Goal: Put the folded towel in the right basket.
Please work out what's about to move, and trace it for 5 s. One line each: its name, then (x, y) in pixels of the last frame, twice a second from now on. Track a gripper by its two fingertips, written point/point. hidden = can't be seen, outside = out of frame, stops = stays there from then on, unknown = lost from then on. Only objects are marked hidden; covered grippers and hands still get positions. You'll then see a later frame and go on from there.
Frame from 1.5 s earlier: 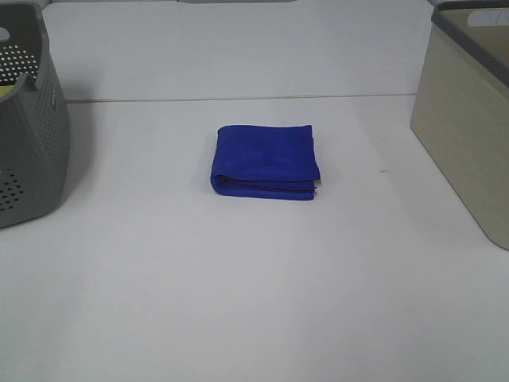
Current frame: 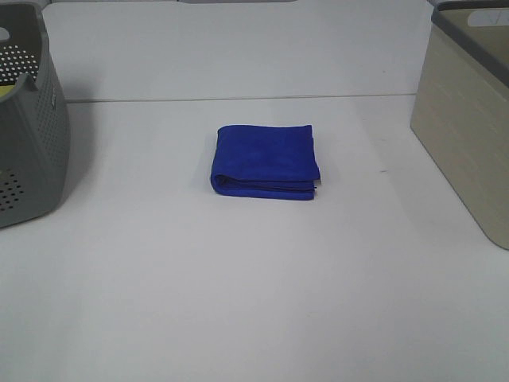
folded blue towel: (265, 162) (265, 162) (265, 162) (265, 162) (265, 162) (265, 162) (265, 162) (229, 166) (255, 84) hidden hidden
black robot gripper: outside outside outside outside outside (297, 112)/(347, 139) (282, 143)/(324, 168) (248, 161)/(277, 168) (262, 63)/(278, 66) outside outside

